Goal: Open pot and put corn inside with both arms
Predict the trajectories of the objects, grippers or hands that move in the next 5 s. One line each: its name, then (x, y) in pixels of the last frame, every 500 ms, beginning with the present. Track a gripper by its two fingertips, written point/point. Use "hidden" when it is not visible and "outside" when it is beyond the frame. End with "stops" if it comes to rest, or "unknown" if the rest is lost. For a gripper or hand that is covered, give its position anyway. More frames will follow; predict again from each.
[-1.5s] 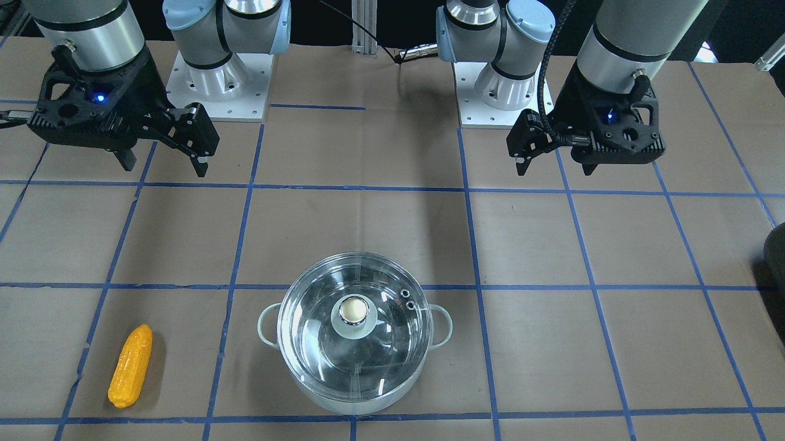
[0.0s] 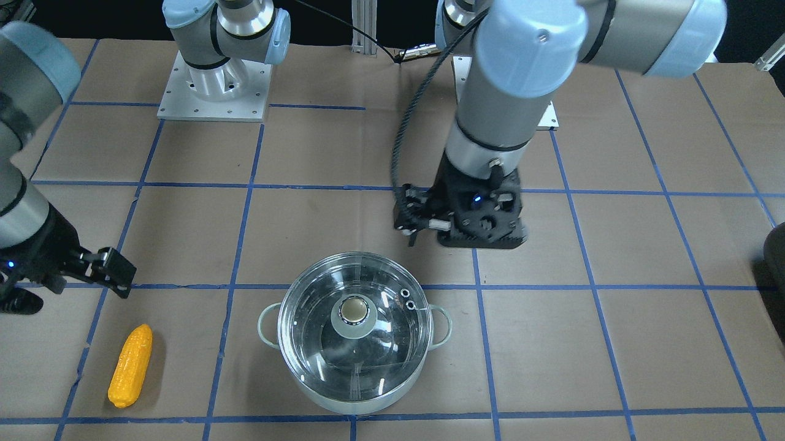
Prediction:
yellow corn cob: (130, 365) (129, 366) (128, 366) (158, 354) (204, 336) (250, 317) (296, 321) (341, 332) (353, 329) (349, 320) (348, 320)
glass pot lid: (355, 323) (355, 323) (355, 323) (394, 324) (455, 324) (515, 325) (535, 332) (541, 342) stops
robot's left gripper: (478, 240)/(417, 239) (393, 312)/(334, 313) (384, 319)/(332, 320) (371, 314)/(340, 315) (388, 293)/(355, 293) (513, 305)/(479, 304) (599, 320)/(568, 319) (569, 339)/(543, 338) (563, 336)/(533, 336) (576, 309)/(526, 309) (559, 227)/(499, 224)
robot's right gripper: (128, 290)/(67, 285) (143, 348)/(88, 351) (149, 364)/(103, 366) (138, 369)/(117, 370) (123, 345)/(100, 347) (226, 302)/(200, 307) (353, 303)/(331, 307) (366, 321)/(341, 326) (372, 310)/(320, 320) (285, 218)/(221, 219) (231, 159)/(172, 155)

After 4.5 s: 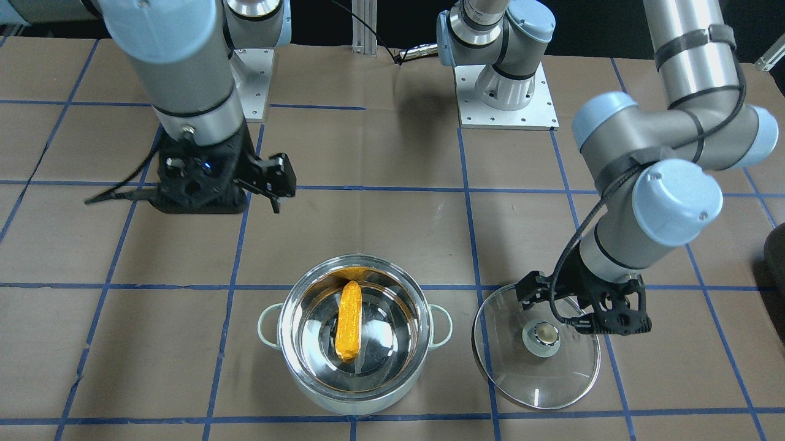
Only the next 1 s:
robot's left gripper: (575, 303)/(524, 304) (559, 222)/(498, 218) (560, 197)/(499, 193)
robot's right gripper: (277, 210)/(213, 210) (230, 158)/(171, 154) (223, 159)/(159, 155)

